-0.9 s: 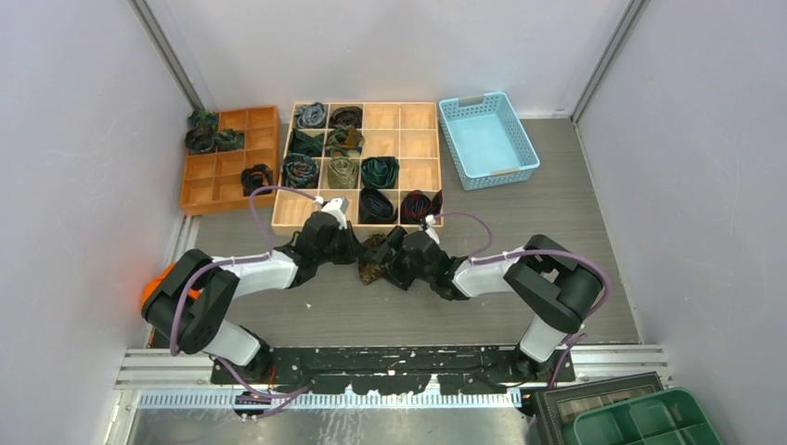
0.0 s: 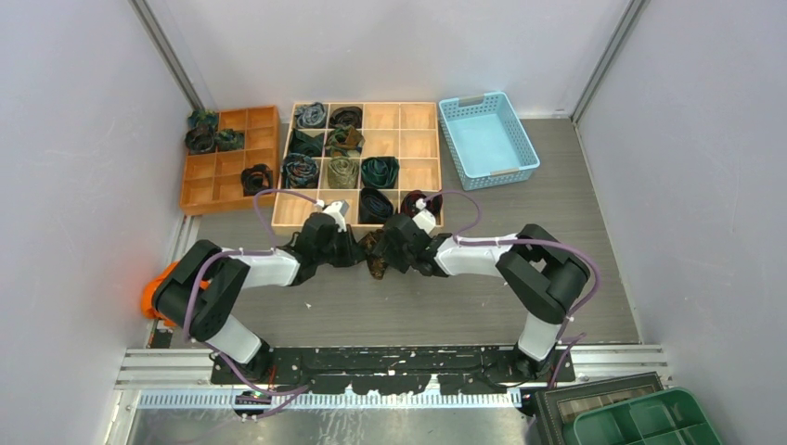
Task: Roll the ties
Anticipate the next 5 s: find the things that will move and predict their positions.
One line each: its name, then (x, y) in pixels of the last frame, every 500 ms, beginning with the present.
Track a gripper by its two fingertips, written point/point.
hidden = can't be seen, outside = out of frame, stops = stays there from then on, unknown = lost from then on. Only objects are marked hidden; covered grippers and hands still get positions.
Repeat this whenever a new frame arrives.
brown patterned tie: (374, 253) (370, 251) (372, 250) (374, 250) (377, 253) (380, 256) (380, 256) (345, 224) (317, 190) (334, 202) (337, 207)
robot's left gripper: (364, 255)/(364, 255) (355, 253)/(355, 253) (361, 249)/(361, 249) (353, 248)/(353, 248) (354, 242)/(354, 242) (350, 244)/(350, 244) (320, 233)/(320, 233) (290, 219)/(290, 219) (279, 224)/(279, 224) (278, 224)/(278, 224) (282, 230)/(282, 230)
robot's right gripper: (376, 253)/(390, 262) (372, 251)/(388, 258) (368, 244)/(394, 251) (371, 245)/(394, 248) (376, 247)/(387, 248) (374, 248)/(385, 249) (386, 261)/(397, 261) (348, 224)/(359, 224) (314, 185)/(325, 185) (338, 204)/(348, 204) (336, 215)/(347, 211)

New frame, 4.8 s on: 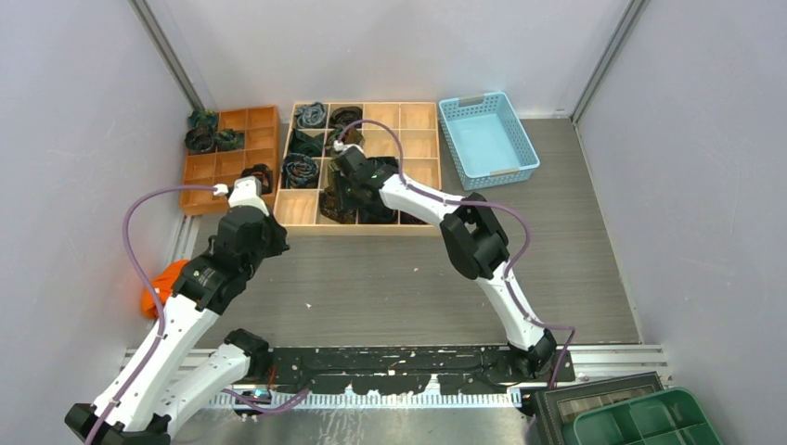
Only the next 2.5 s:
robot's right gripper: (338, 209)/(348, 206) (340, 220)/(350, 214) (334, 225)/(354, 213) (332, 226)/(361, 208) (344, 197)/(379, 183) (369, 205)/(404, 192)

